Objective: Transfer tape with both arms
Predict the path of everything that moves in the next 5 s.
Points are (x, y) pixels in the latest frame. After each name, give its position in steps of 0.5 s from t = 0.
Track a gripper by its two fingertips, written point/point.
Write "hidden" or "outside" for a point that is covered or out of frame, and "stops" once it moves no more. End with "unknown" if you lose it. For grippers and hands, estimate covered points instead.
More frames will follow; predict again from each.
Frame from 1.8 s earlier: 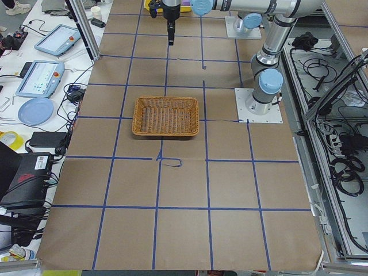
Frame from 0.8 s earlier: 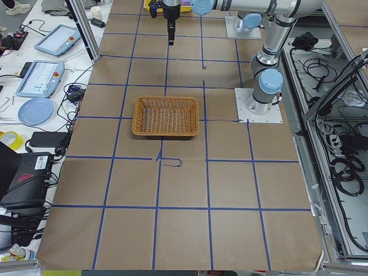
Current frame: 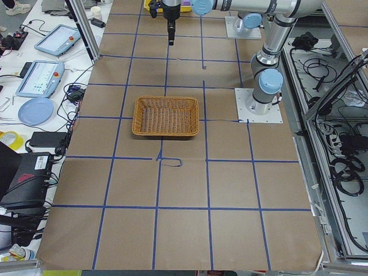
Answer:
robot's right gripper: outside outside outside outside outside outside (179, 4)/outside (179, 5)/outside (179, 3)/(179, 1) outside outside

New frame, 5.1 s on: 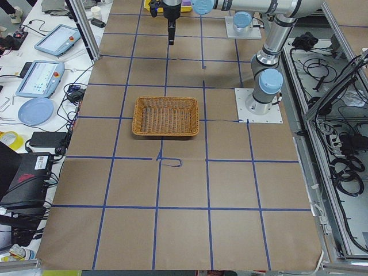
yellow tape roll: hidden hidden (164, 28) (165, 42) (166, 50) (167, 55) (167, 56) (167, 56) (167, 56) (167, 56) (163, 54)
robot's left gripper: (171, 45)/(171, 34) (171, 44)/(171, 32) (172, 44)/(172, 31) (172, 44)/(172, 32) (172, 45)/(172, 33) (173, 47)/(173, 34) (172, 49)/(170, 37) (167, 60)/(165, 49) (170, 64)/(169, 54) (168, 67)/(168, 57) (167, 65)/(167, 62)
robot's right gripper: outside (163, 7)/(163, 4) (163, 31)/(164, 30) (162, 52)/(164, 50) (163, 57)/(165, 55) (162, 58)/(166, 54) (159, 44)/(165, 37) (162, 15)/(166, 8) (167, 2)/outside outside outside

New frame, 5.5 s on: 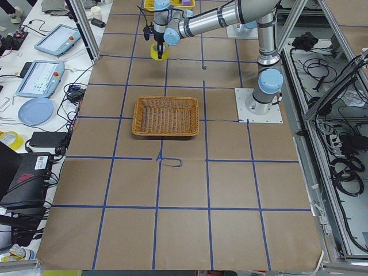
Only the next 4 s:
yellow tape roll: (160, 51) (161, 74) (163, 96) (164, 115) stops
robot's left gripper: (160, 59)/(160, 57) (153, 77)/(154, 75) (155, 110)/(156, 107) (163, 124)/(164, 121) (159, 118)/(161, 106) (155, 82)/(160, 69) (162, 48)/(165, 38) (169, 39)/(170, 28) (169, 38)/(169, 27)

